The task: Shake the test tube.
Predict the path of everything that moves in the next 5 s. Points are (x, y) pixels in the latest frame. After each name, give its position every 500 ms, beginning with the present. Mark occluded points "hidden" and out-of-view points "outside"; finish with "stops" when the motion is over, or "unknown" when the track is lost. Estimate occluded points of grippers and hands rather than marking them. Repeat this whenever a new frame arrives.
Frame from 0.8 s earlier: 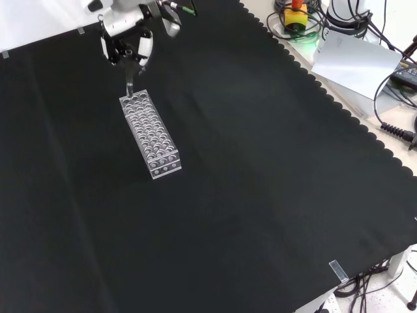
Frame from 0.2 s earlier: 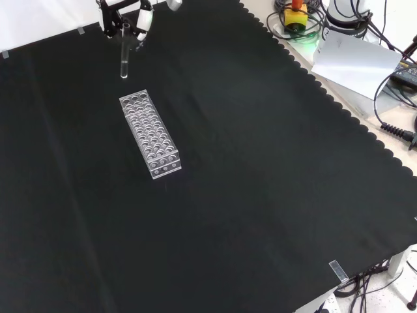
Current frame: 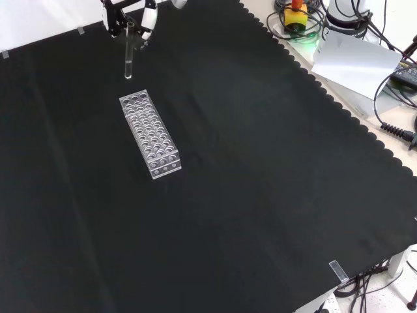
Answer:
clear glass test tube: (129, 51) (137, 60) (147, 68) (137, 40) (128, 13) (123, 2) (125, 23) (128, 43) (128, 50) (128, 37) (127, 25)
robot's hand: (135, 43) (142, 52) (153, 57) (143, 41) (130, 6) outside (129, 14) (135, 39) (133, 39) (135, 39) (134, 27)

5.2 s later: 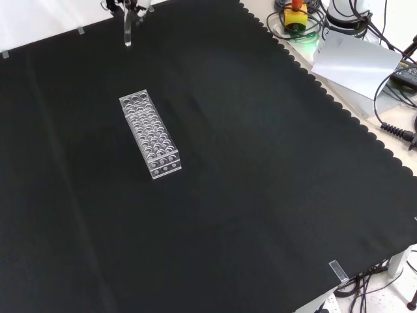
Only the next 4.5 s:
clear glass test tube: (127, 20) (126, 19) (126, 18) (134, 43) (136, 61) (130, 56) (128, 47) (126, 23) (119, 1) (122, 17)
robot's hand: (131, 16) outside (127, 6) (140, 42) (139, 52) (132, 45) (132, 39) (128, 17) outside (125, 13)

